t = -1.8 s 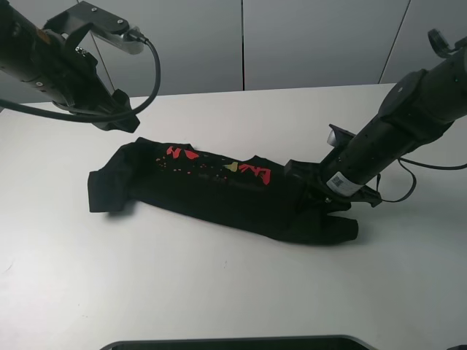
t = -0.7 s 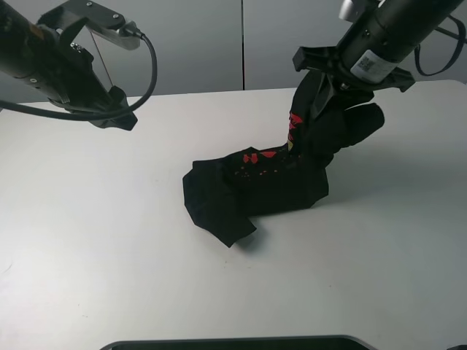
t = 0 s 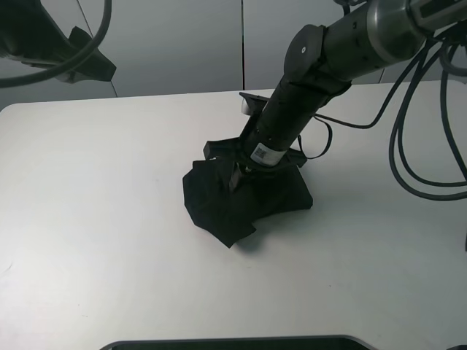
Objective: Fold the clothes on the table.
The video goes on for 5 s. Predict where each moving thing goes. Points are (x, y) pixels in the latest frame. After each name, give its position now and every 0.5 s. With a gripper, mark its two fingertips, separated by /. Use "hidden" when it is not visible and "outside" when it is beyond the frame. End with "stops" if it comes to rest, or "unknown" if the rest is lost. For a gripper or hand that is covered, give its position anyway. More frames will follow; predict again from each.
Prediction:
left gripper: (115, 69)/(111, 79) (114, 66)/(109, 78) (111, 61)/(107, 72) (98, 52)/(93, 65) (96, 49)/(91, 63) (94, 49)/(89, 63) (93, 49)/(87, 63) outside outside outside outside
right gripper: (228, 189)/(234, 192) (164, 172)/(211, 182) (155, 144)/(201, 151) (188, 186)/(237, 192) (112, 233)/(169, 232) (125, 221)/(179, 219) (147, 203)/(196, 201) (160, 116)/(185, 116) (163, 46)/(170, 50) outside outside

